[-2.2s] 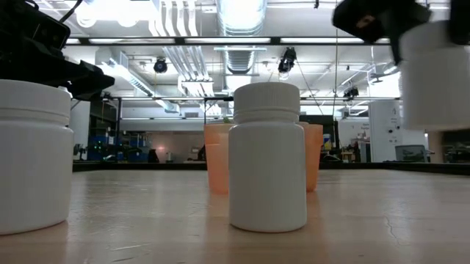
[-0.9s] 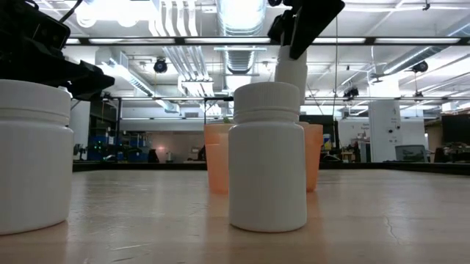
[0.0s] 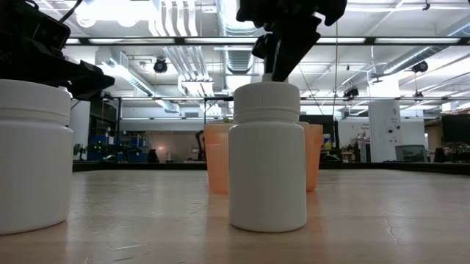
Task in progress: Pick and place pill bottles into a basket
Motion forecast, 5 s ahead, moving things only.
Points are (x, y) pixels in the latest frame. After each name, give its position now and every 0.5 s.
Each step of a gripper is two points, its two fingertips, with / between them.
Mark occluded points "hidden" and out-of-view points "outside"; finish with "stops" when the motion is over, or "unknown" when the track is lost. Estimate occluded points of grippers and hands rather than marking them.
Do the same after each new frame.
robot's right gripper: (275, 85)/(268, 90) (274, 103)/(267, 106) (280, 126)/(273, 127) (285, 135)/(277, 136) (287, 134)/(275, 136) (284, 129)/(273, 132) (259, 95)/(257, 103) (240, 90)/(248, 98) (240, 98)/(248, 106) (220, 83)/(227, 95) (237, 91)/(247, 97)

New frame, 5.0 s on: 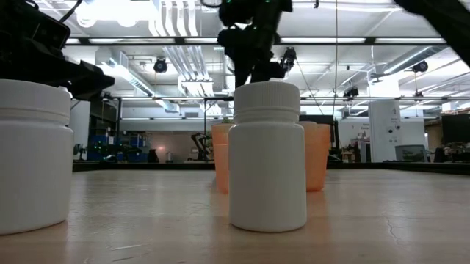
robot's right gripper: (237, 91)/(247, 97) (252, 119)/(263, 120) (237, 115)/(249, 117) (230, 112)/(242, 116) (233, 118)/(244, 121) (231, 131)/(243, 134) (234, 140)/(245, 142) (233, 145)/(244, 147) (235, 148)/(243, 149) (235, 125)/(242, 128) (239, 100)/(245, 104)

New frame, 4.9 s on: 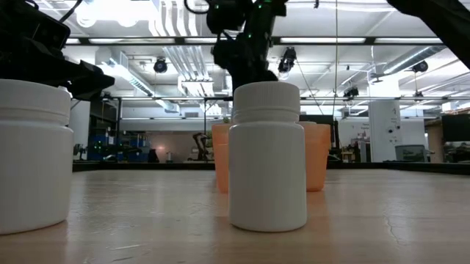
white pill bottle: (243, 117) (248, 97) hidden hidden hidden hidden hidden hidden hidden hidden hidden
robot's right gripper: (237, 106)/(243, 109) (243, 81)/(248, 87) (252, 86)/(255, 91) (275, 95)/(277, 100) (272, 117)/(274, 120) (273, 142)/(274, 143) (273, 146)/(275, 146) (275, 130)/(276, 133) (263, 111)/(269, 117) (251, 58)/(246, 73) (309, 7)/(297, 26)

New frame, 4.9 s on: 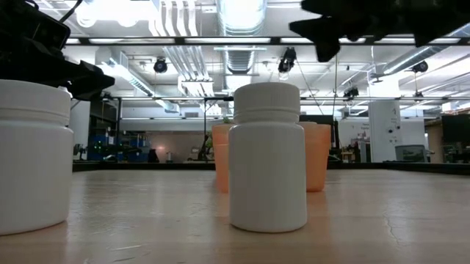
robot's left gripper: (110, 87)/(87, 81) (110, 87)/(87, 81) (110, 87)/(87, 81) (110, 87)/(87, 81) (110, 87)/(87, 81) (110, 87)/(87, 81) (110, 87)/(87, 80) (114, 46)/(93, 31) outside outside outside
robot's right gripper: (299, 7)/(288, 26) outside/(335, 11) outside/(361, 6) outside/(384, 3) (384, 39)/(368, 51) (381, 56)/(367, 64) (380, 61)/(366, 71) stops

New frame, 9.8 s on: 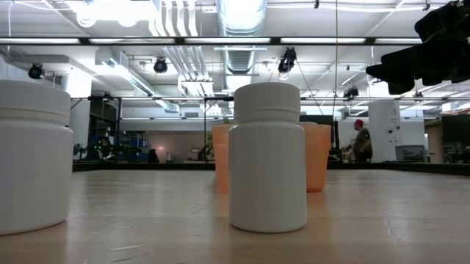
white pill bottle: hidden hidden hidden hidden hidden hidden hidden hidden (153, 85) (205, 96) (235, 118)
robot's left gripper: outside outside outside outside outside outside outside (79, 66)/(94, 57) (157, 72)/(167, 65) (216, 79)/(225, 71) (233, 100)/(242, 95)

